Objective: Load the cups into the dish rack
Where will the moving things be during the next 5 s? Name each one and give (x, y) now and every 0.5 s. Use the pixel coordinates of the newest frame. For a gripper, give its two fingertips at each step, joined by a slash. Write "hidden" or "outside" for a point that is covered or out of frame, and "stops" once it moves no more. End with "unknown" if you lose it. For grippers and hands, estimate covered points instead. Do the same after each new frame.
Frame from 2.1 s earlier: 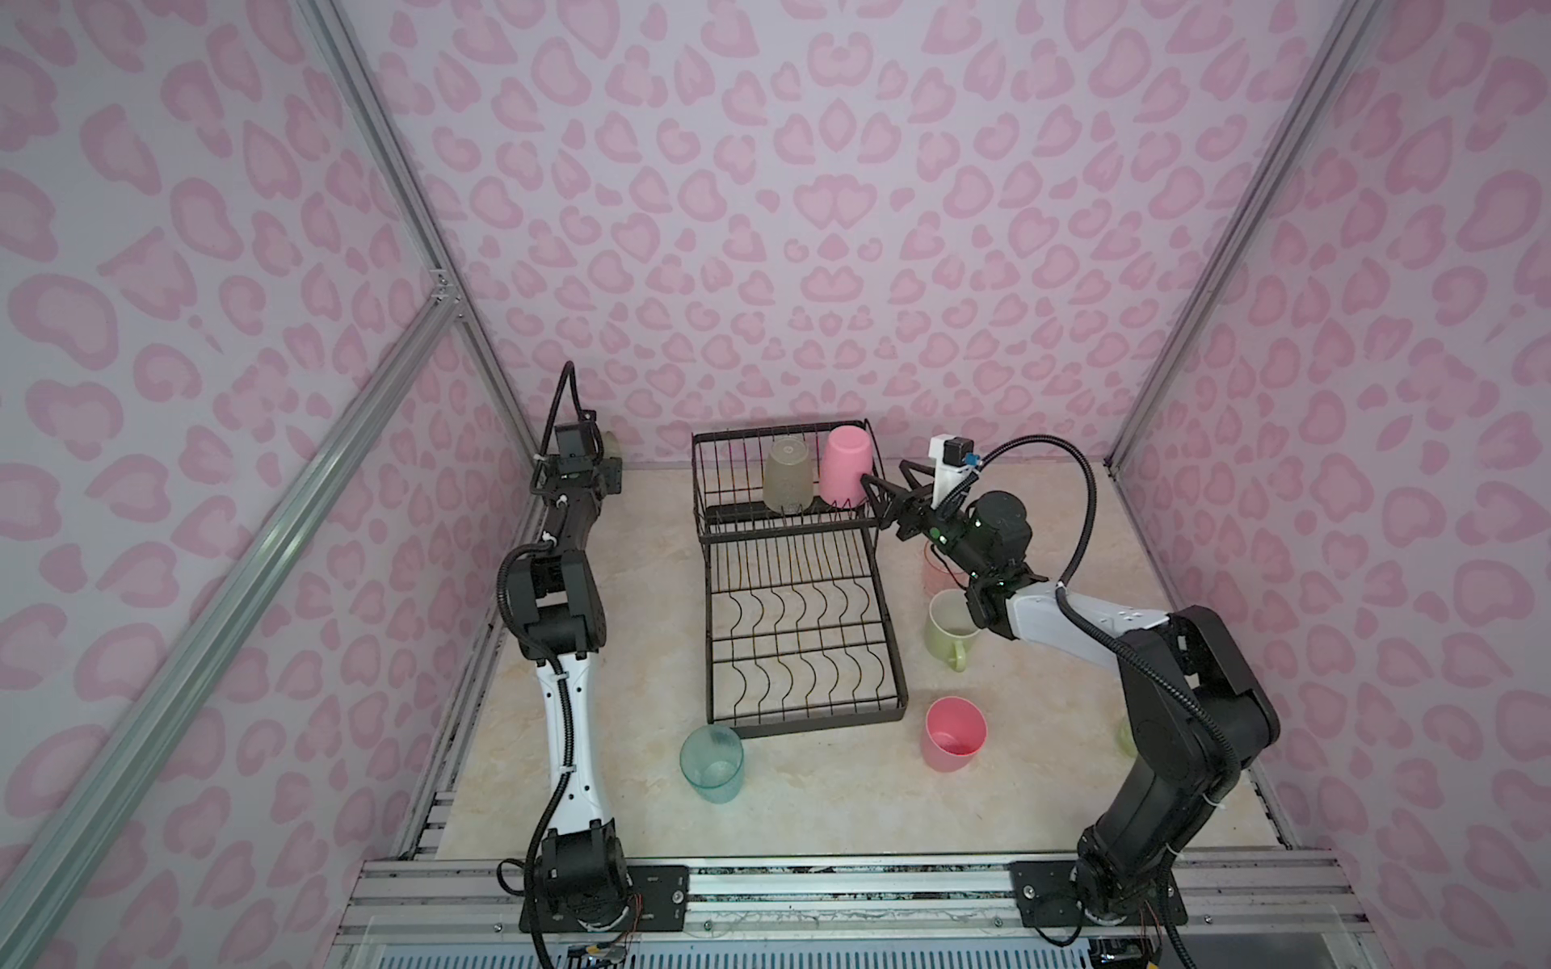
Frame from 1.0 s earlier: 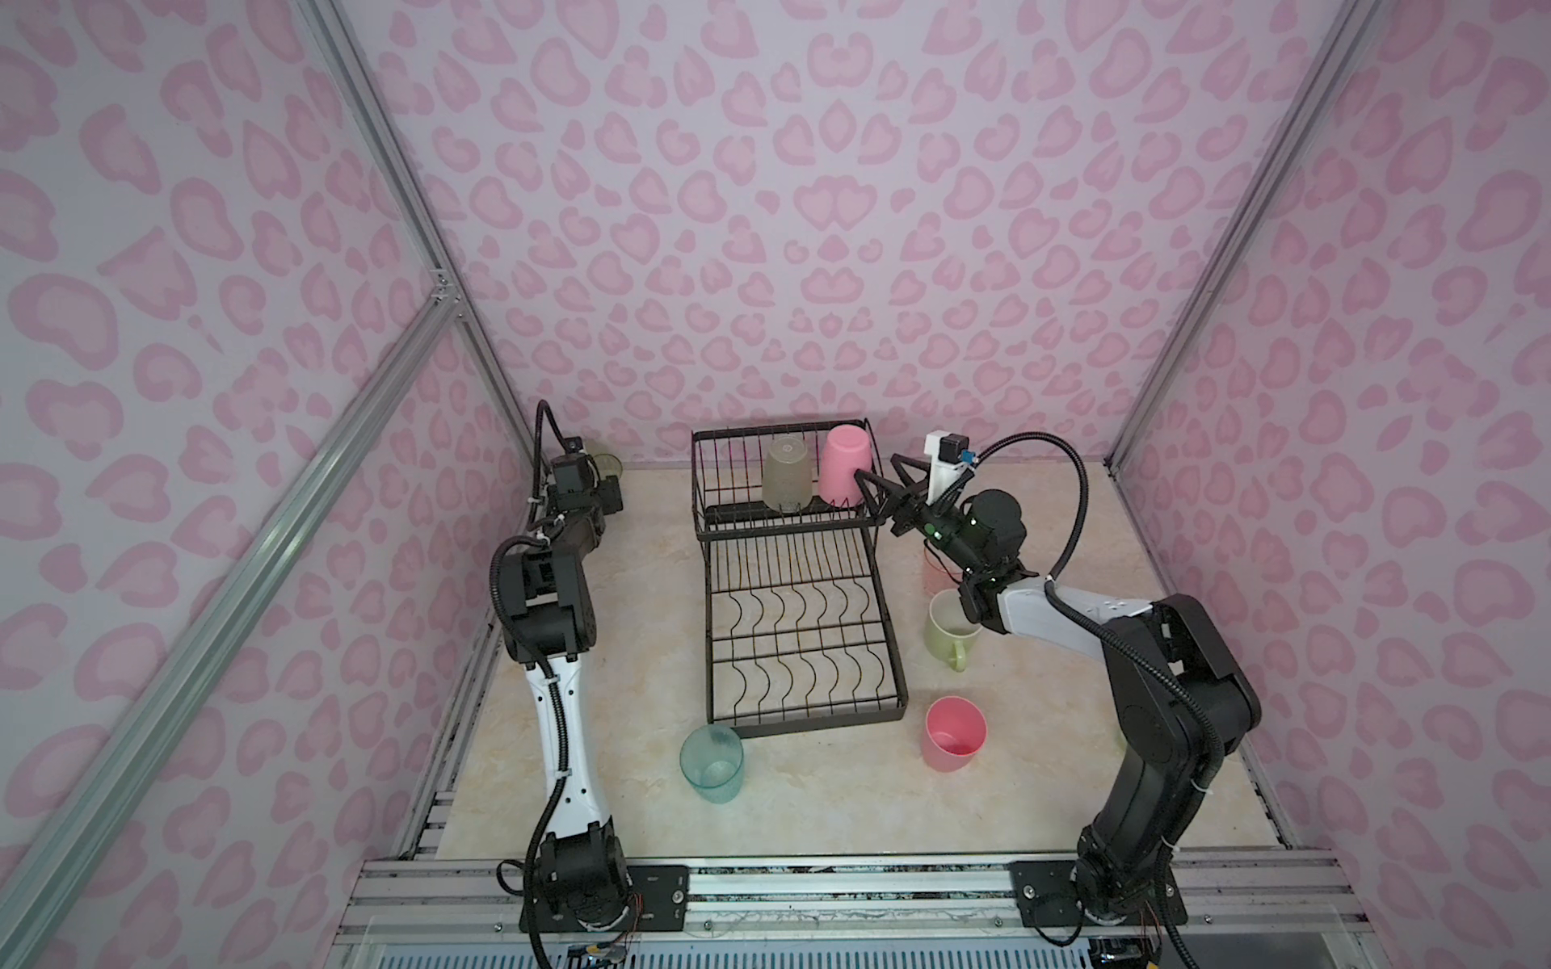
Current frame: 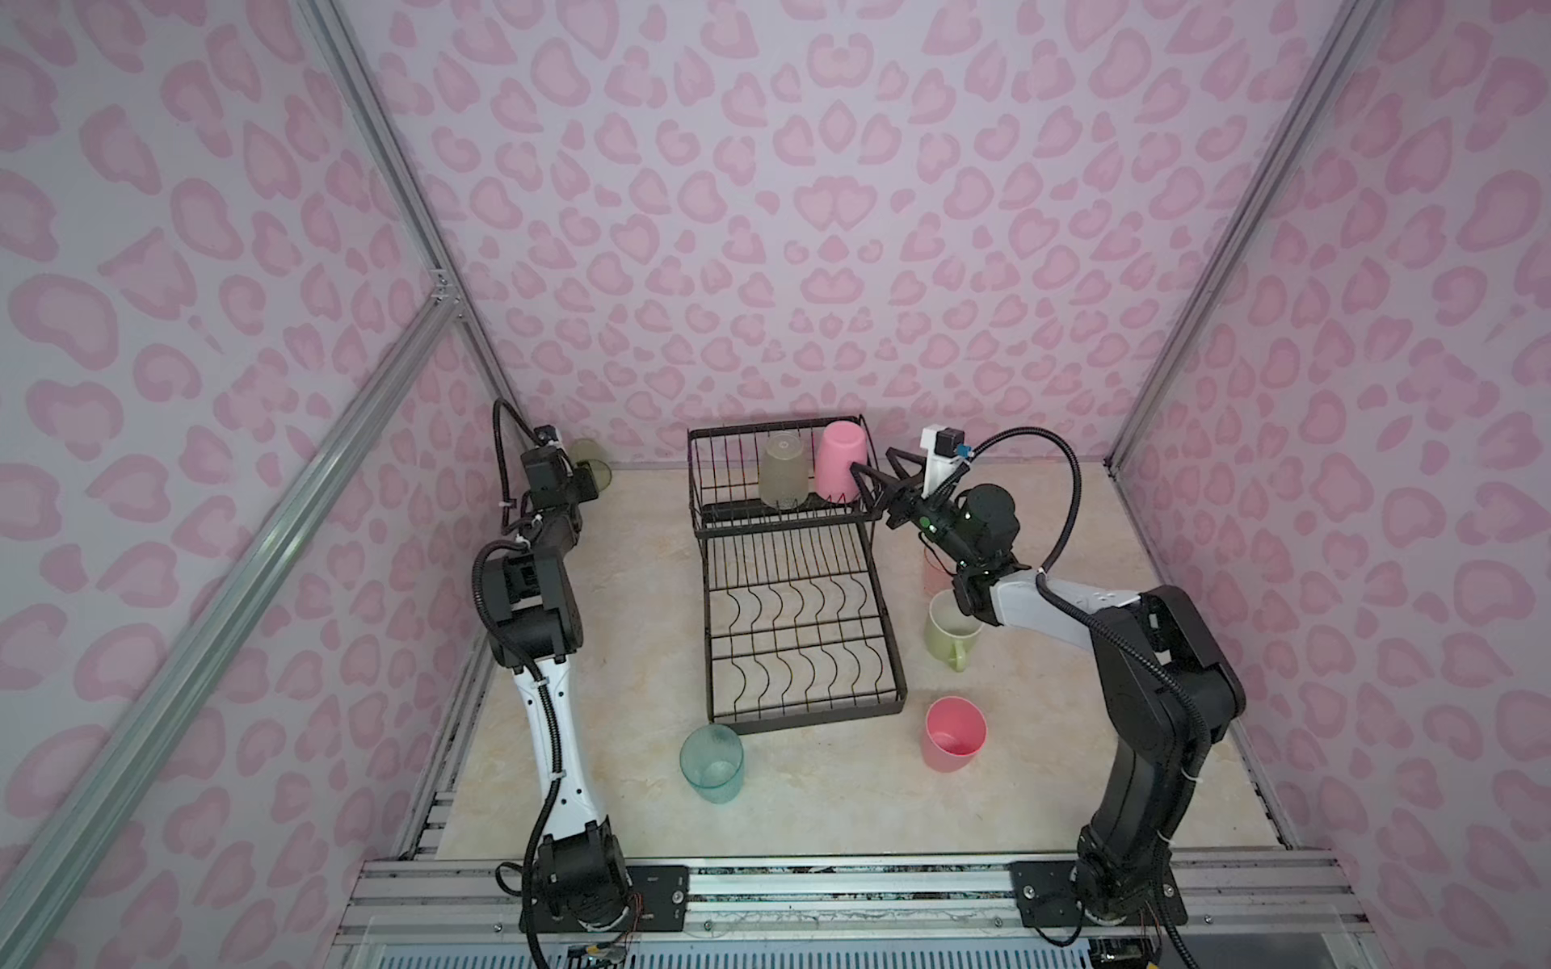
olive translucent cup: (589, 463) (591, 457) (595, 457) (600, 467) (608, 477) (608, 462) (596, 435) (618, 422) (721, 455) (807, 476) (827, 478)
robot's left gripper: (559, 472)/(586, 466) (569, 452)/(572, 451) (573, 457)/(575, 457) (583, 484)/(585, 484) (589, 496)/(591, 495) (595, 498)/(597, 497) (532, 418)/(534, 417) (575, 458)/(577, 457) (692, 484)/(694, 485) (764, 488)/(766, 489) (788, 481)/(789, 482)
robot's right gripper: (855, 465)/(888, 453) (857, 465)/(890, 453) (861, 465)/(896, 454) (866, 463)/(903, 454) (872, 450)/(911, 442) (875, 455)/(917, 450) (883, 470)/(929, 465) (884, 477)/(932, 472) (868, 479)/(906, 479) (847, 426)/(864, 451) (833, 415)/(845, 451)

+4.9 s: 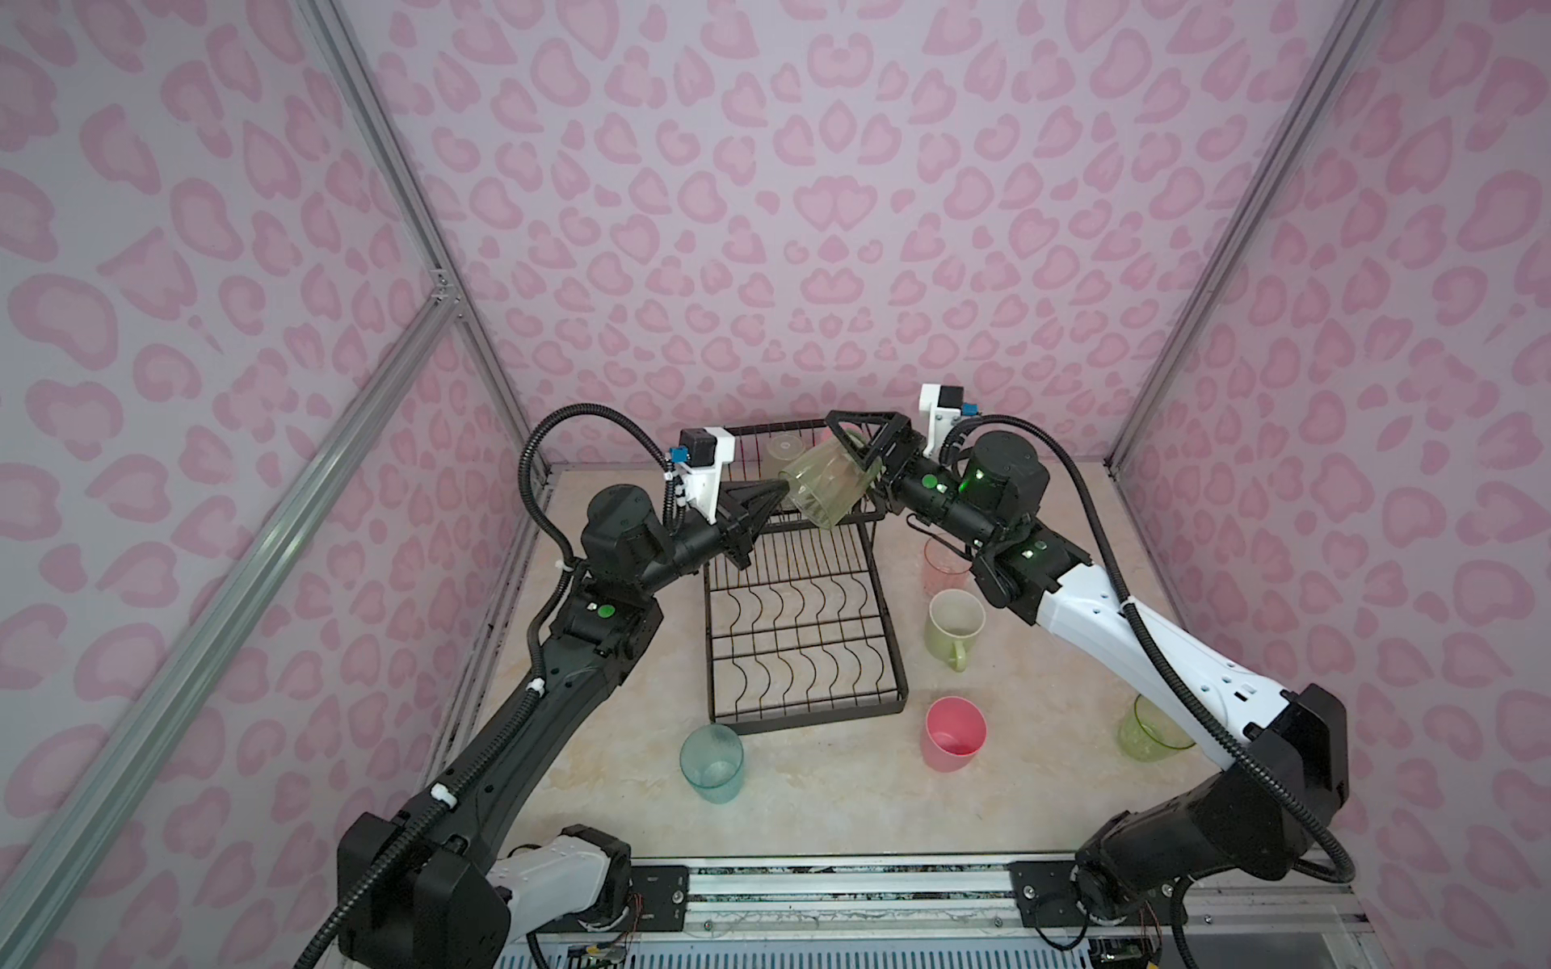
olive translucent cup: (826, 480) (831, 470) (834, 465) (834, 458) (804, 457) (742, 462) (730, 469) stops
robot's left gripper: (785, 484)/(787, 485) (797, 470)/(798, 471) (795, 457)/(802, 461) (773, 452)/(804, 466) (687, 472)/(748, 473) (563, 546)/(627, 516) (557, 582)/(616, 547) (565, 583)/(622, 549) (570, 583)/(626, 550) (565, 583)/(622, 550) (566, 618)/(612, 589)
robot's right gripper: (831, 416)/(844, 451) (840, 413)/(848, 448) (842, 411)/(847, 437) (844, 403)/(853, 427) (805, 401)/(838, 407) (712, 437)/(759, 420) (687, 428)/(731, 409) (693, 432)/(734, 414) (685, 443)/(736, 421) (670, 417)/(736, 388) (752, 426)/(823, 391)

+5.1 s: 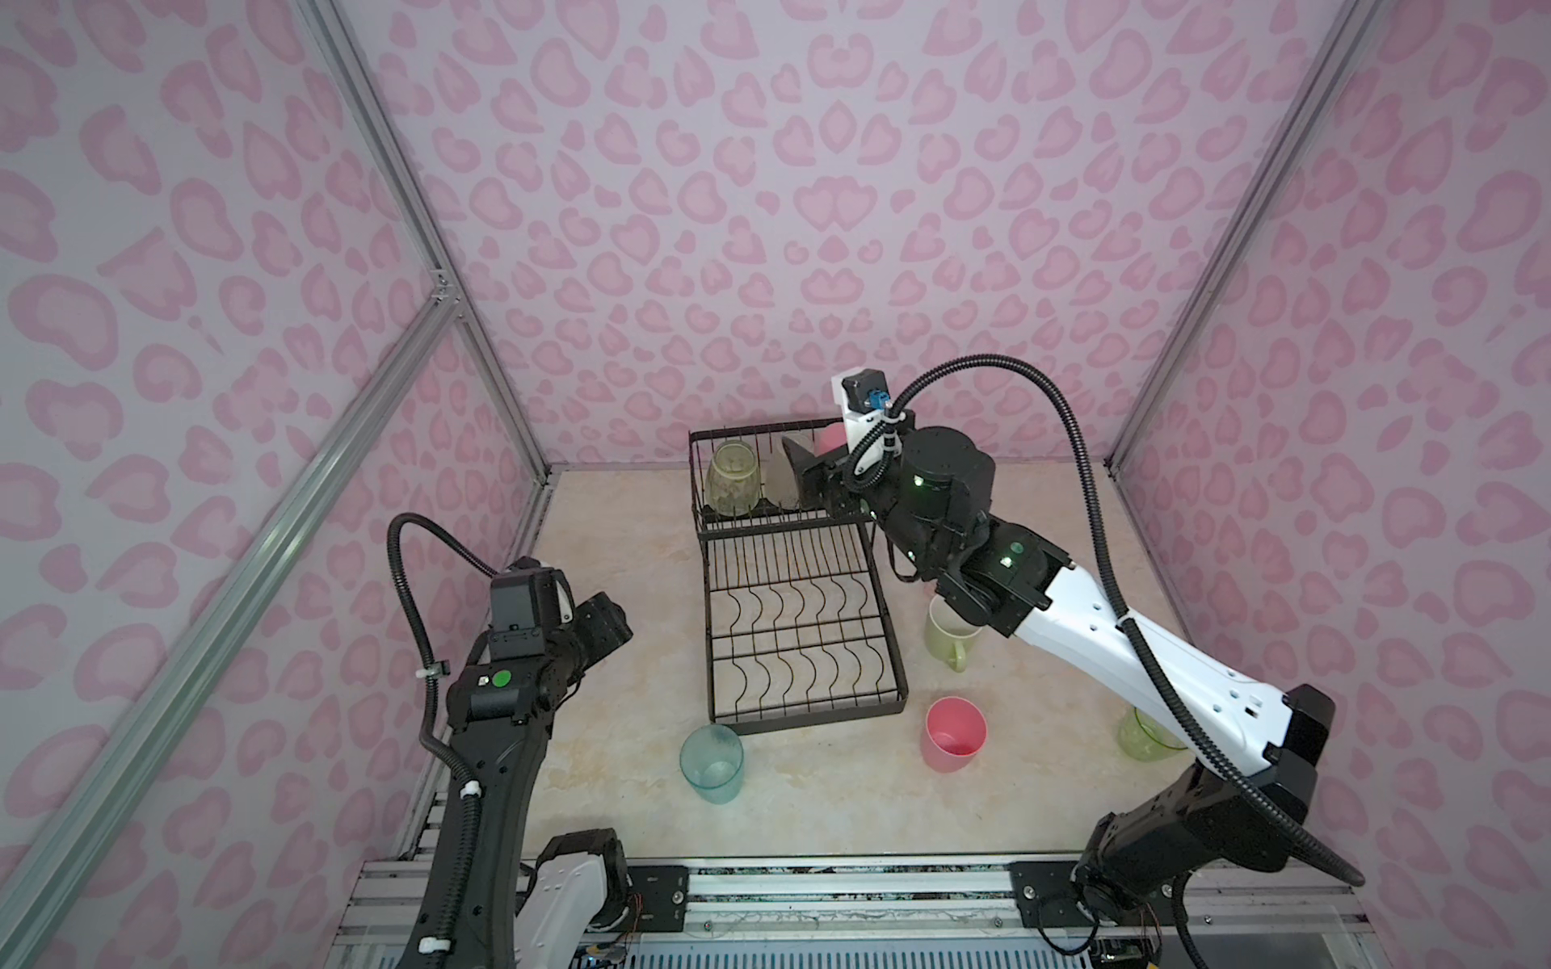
teal translucent cup: (713, 761) (713, 761) (713, 761) (713, 761) (713, 761) (711, 759) (704, 752) (740, 706) (801, 580) (865, 436) (919, 406)
robot's left gripper: (580, 639)/(621, 611) (651, 698)/(690, 675) (669, 712)/(706, 693) (710, 731)/(743, 721) (714, 750)/(748, 741) (730, 753)/(741, 751) (731, 746)/(735, 745) (754, 710)/(758, 710) (826, 574)/(830, 575) (875, 446)/(878, 447) (924, 409)/(926, 411)
robot's right gripper: (784, 441)/(854, 409) (826, 514)/(887, 488) (832, 539)/(889, 515) (860, 541)/(918, 522) (902, 530)/(962, 519) (908, 528)/(968, 518) (911, 525)/(971, 517) (906, 517)/(964, 516) (934, 492)/(979, 515) (962, 427)/(971, 472) (979, 372)/(959, 423)

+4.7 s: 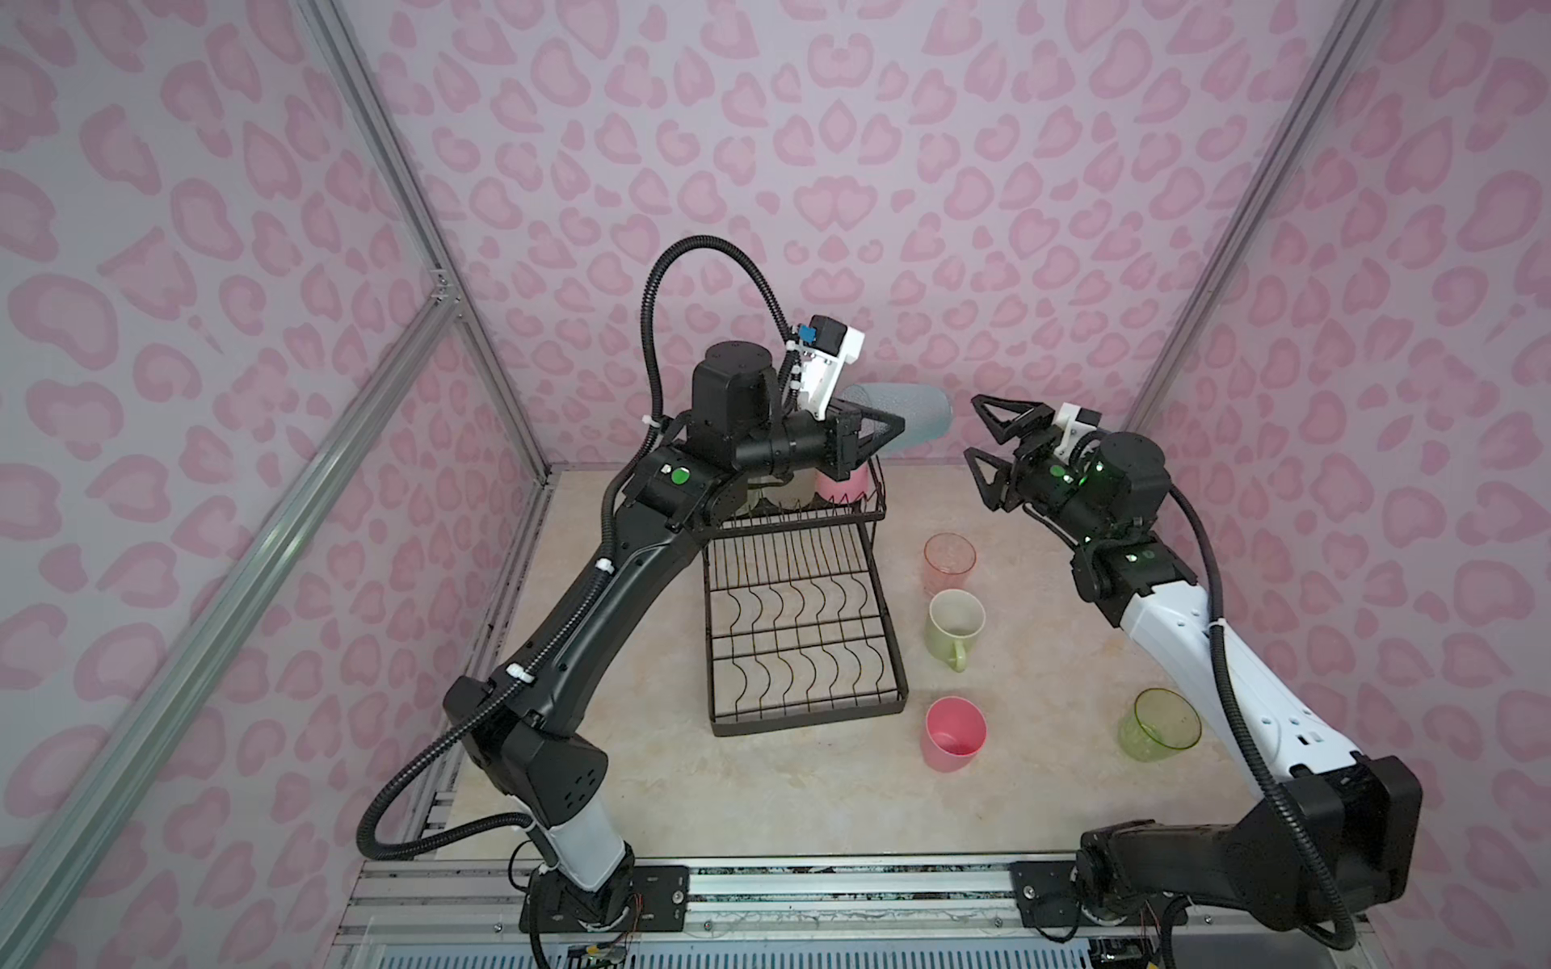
teal translucent cup: (899, 414) (933, 400) (936, 401) (940, 412) (936, 474) (884, 575) (853, 589) (844, 582) stops
robot's left gripper: (899, 423)/(902, 423) (933, 406)/(935, 407) (942, 408)/(944, 409) (931, 406)/(946, 413) (846, 397)/(893, 399) (700, 435)/(761, 420) (662, 479)/(723, 461) (657, 484)/(718, 467) (653, 485)/(714, 468) (658, 491)/(718, 475) (658, 499)/(718, 482)
robot's right gripper: (976, 399)/(967, 448) (978, 371)/(958, 421) (964, 369)/(949, 414) (959, 377)/(951, 412) (968, 422)/(983, 447) (868, 561)/(907, 554) (815, 583)/(851, 569) (815, 572)/(850, 560) (816, 558)/(851, 546) (808, 559)/(864, 541) (807, 568)/(863, 548)

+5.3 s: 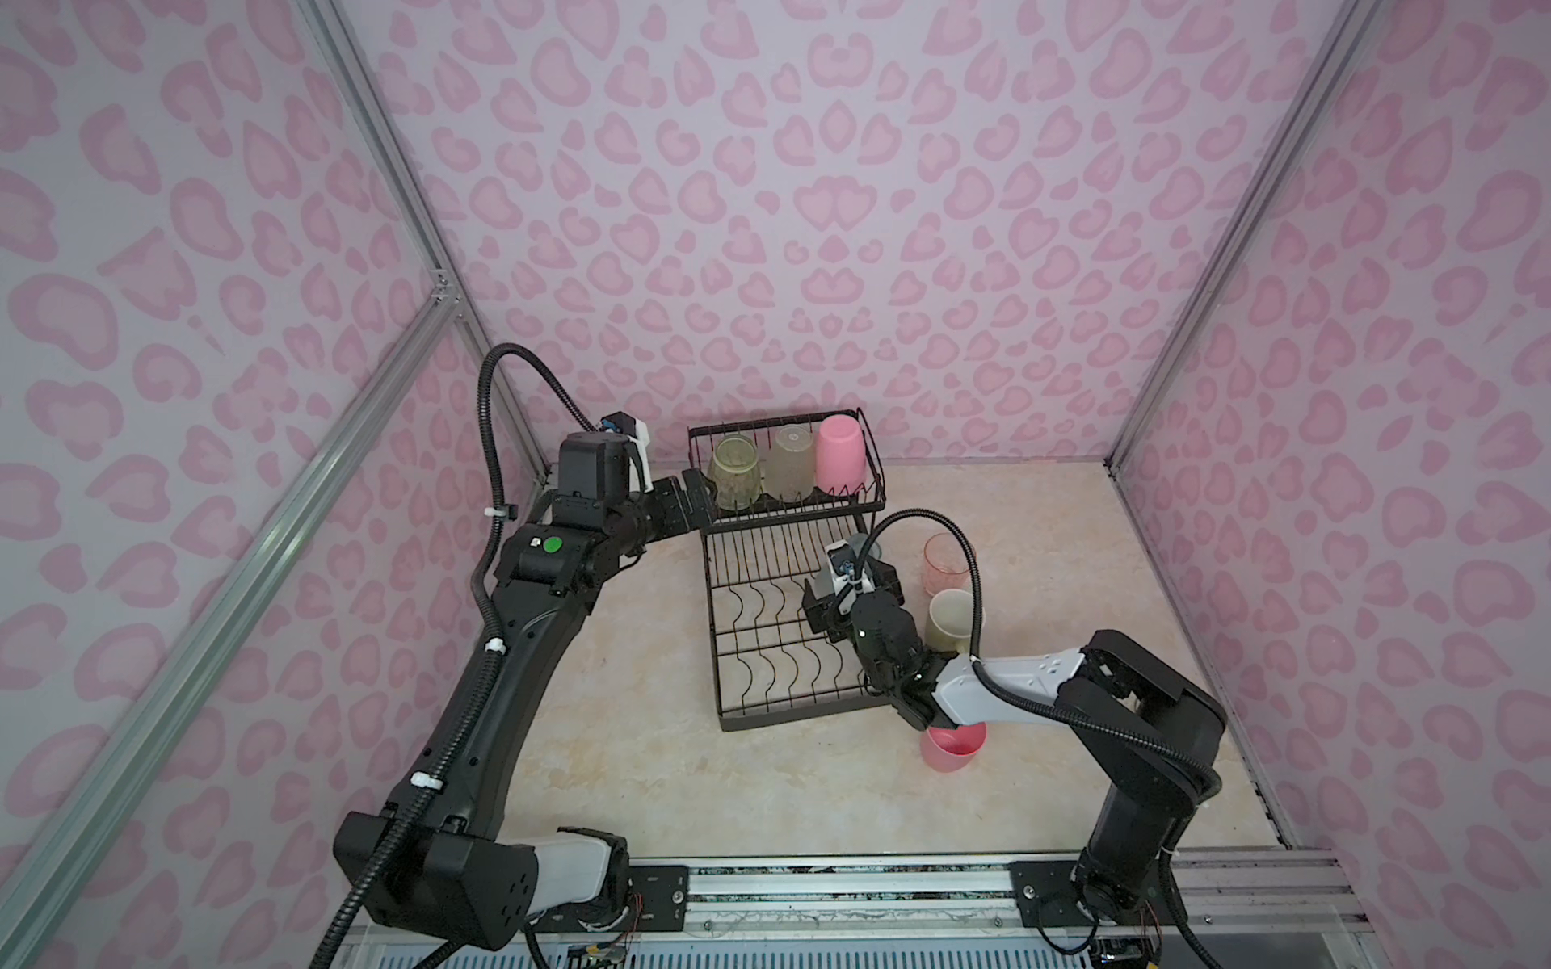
robot's left gripper: (654, 504)/(714, 487) (652, 521)/(713, 503) (650, 561)/(711, 543) (654, 594)/(713, 578) (678, 625)/(732, 610) (703, 632)/(756, 618) (711, 631)/(765, 618) stops
robot's right gripper: (809, 580)/(865, 558) (834, 595)/(884, 576) (899, 603)/(940, 594) (924, 612)/(958, 606) (923, 623)/(939, 620) (927, 622)/(941, 619) (922, 616)/(937, 614) (930, 631)/(942, 627) (918, 618)/(939, 614) (921, 619)/(929, 618) (939, 607)/(942, 606)

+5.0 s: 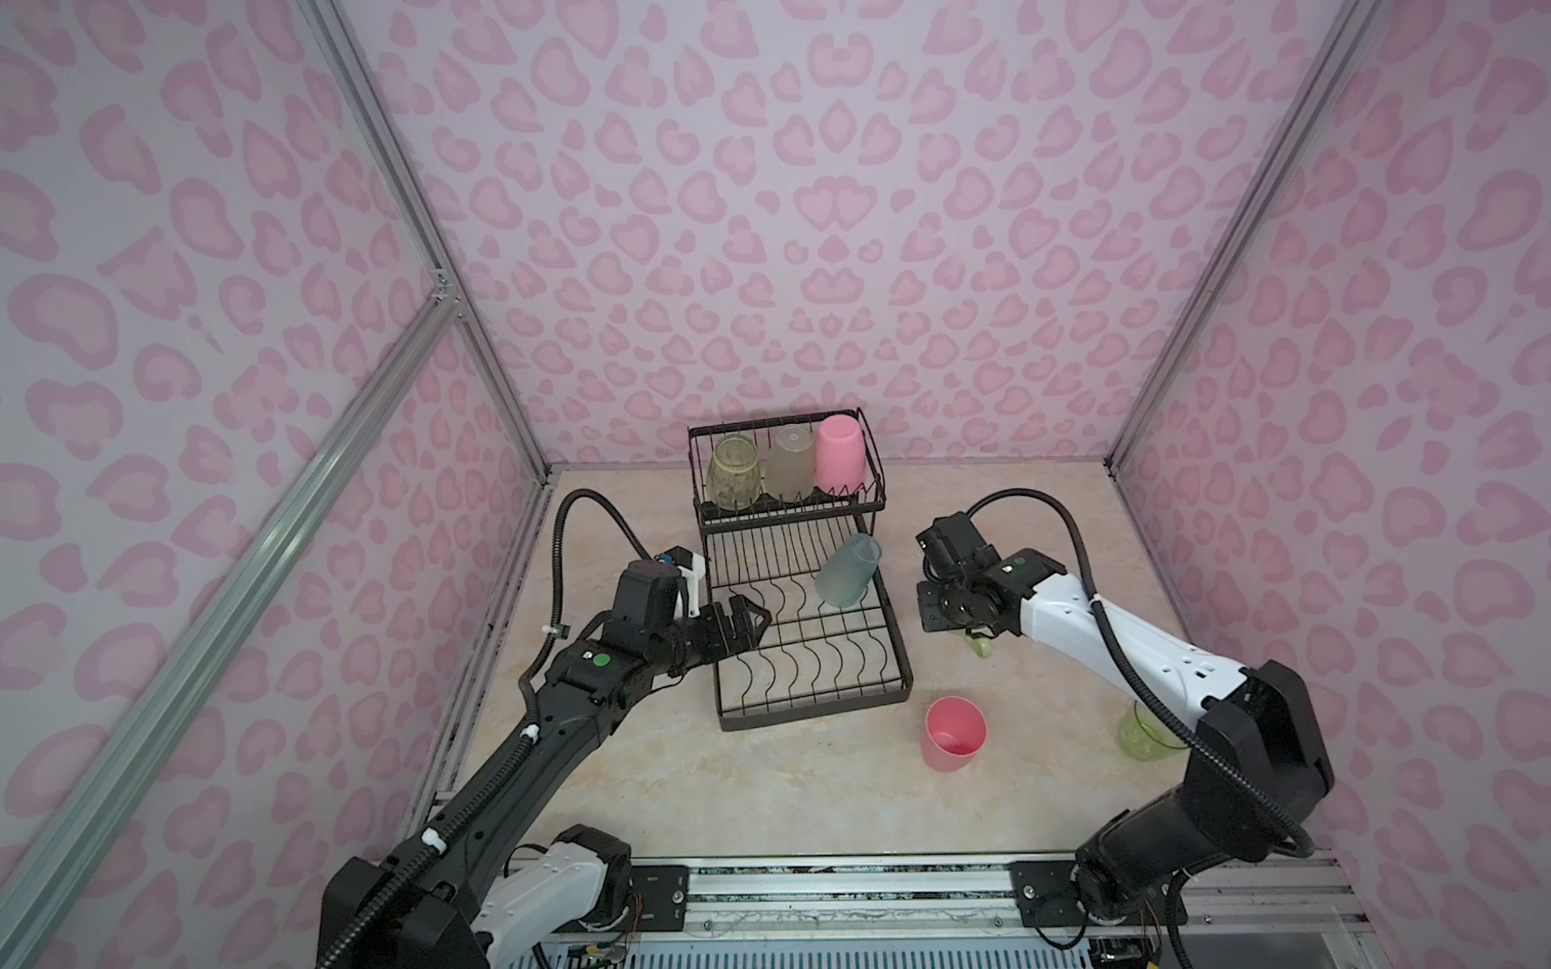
light green mug: (969, 610) (936, 587) (892, 579) (862, 557) (849, 556) (843, 551) (842, 546) (838, 547) (823, 554) (794, 587) (780, 608)
robot's left gripper: (719, 635)/(769, 617) (728, 631)/(769, 605) (746, 622)/(764, 595) (764, 610)/(766, 587) (808, 605)/(810, 587) (837, 589)/(837, 578) (838, 580)/(838, 576) (826, 580)/(828, 577) (807, 580)/(812, 578) (784, 621)/(790, 622) (763, 633)/(771, 635)
robot's right gripper: (939, 607)/(942, 606) (933, 577)/(936, 577) (892, 566)/(893, 567) (877, 545)/(877, 546) (866, 547)/(866, 548) (863, 541)/(863, 542) (867, 533)/(866, 534) (872, 532)/(868, 548) (897, 541)/(895, 558) (974, 527)/(982, 541) (992, 529)/(1005, 542)

